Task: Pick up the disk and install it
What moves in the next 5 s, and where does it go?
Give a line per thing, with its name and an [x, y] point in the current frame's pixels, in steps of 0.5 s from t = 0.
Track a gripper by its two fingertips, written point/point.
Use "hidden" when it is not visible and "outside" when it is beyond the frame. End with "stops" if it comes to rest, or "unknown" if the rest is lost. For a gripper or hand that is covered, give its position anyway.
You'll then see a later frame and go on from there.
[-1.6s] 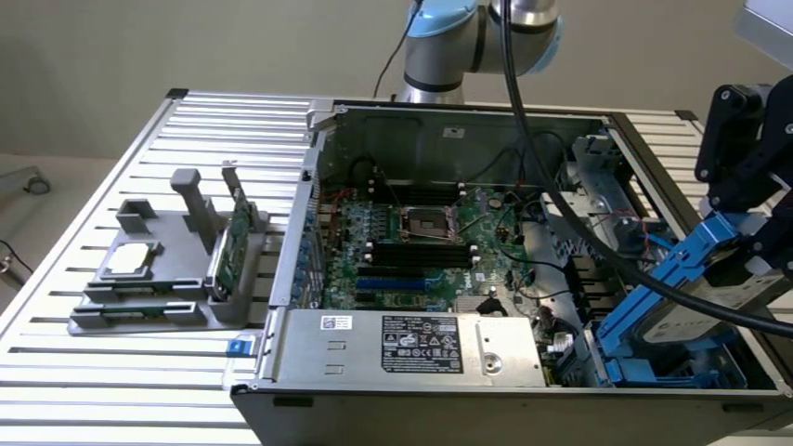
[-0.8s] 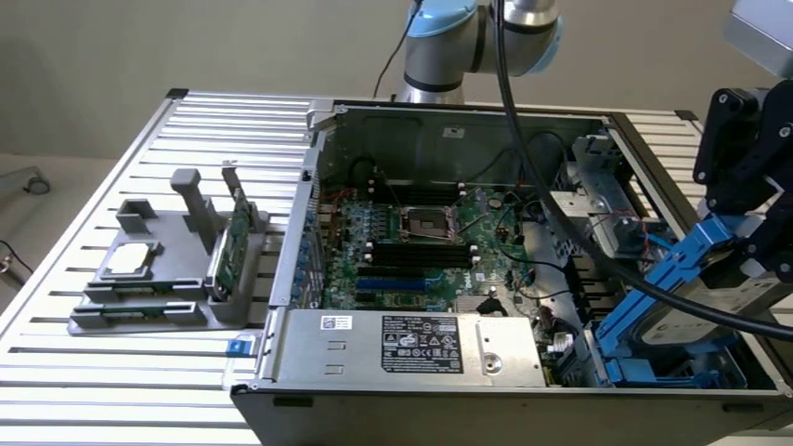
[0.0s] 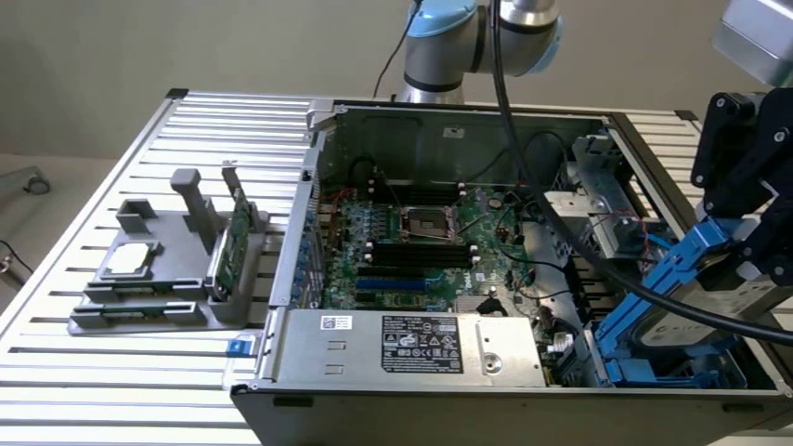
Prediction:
hard disk in blue caddy: [686, 296] [685, 299] [682, 301] [680, 302] [678, 302] [676, 301] [674, 300] [676, 301] [678, 303] [678, 308] [676, 320]
gripper: [691, 259]/[710, 287] [689, 262]/[708, 289] [684, 264]/[702, 292] [680, 266]/[698, 294] [676, 267]/[694, 295] [671, 266]/[688, 293] [668, 264]/[684, 290] [672, 264]/[688, 290] [679, 265]/[696, 292] [680, 274]/[697, 301] [681, 283]/[699, 311]

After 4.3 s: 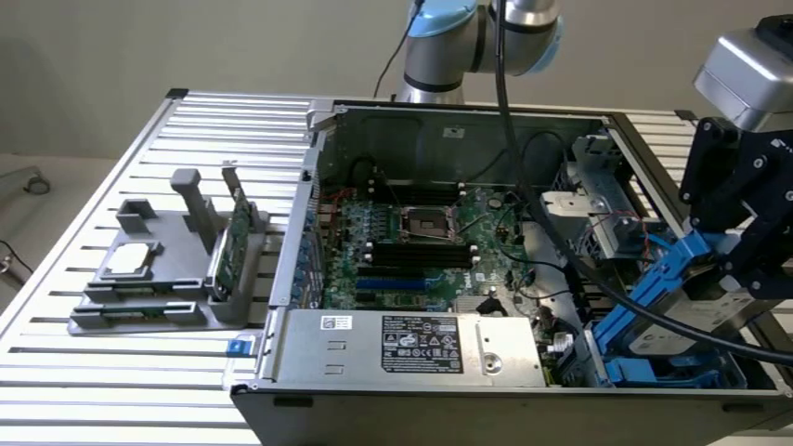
hard disk in blue caddy: [679, 304] [677, 315] [674, 327] [673, 330] [671, 331] stops
gripper: [680, 269]/[697, 296] [681, 280]/[699, 308] [679, 281]/[703, 320] [675, 277]/[708, 332] [672, 284]/[705, 339] [669, 293]/[702, 348] [674, 305]/[692, 337] [674, 305]/[692, 337] [670, 303]/[688, 334] [665, 299]/[683, 330] [662, 295]/[680, 326]

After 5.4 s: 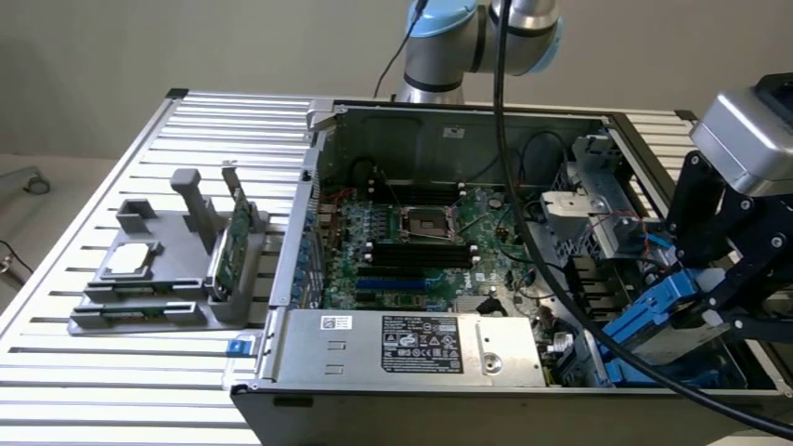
hard disk in blue caddy: [665, 327] [665, 321] [664, 315] stops
gripper: [662, 295]/[679, 324] [664, 287]/[680, 316] [664, 280]/[681, 308] [661, 275]/[677, 303] [656, 272]/[672, 300] [654, 272]/[671, 300] [651, 274]/[669, 301] [649, 275]/[668, 302] [653, 279]/[672, 307] stops

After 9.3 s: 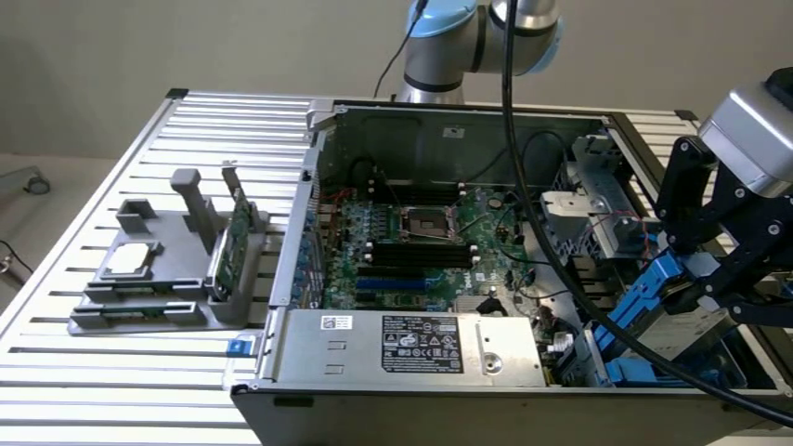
gripper: [653, 279]/[673, 308] [653, 279]/[673, 308] [653, 278]/[673, 308] [648, 268]/[682, 318] [641, 239]/[710, 340] stops

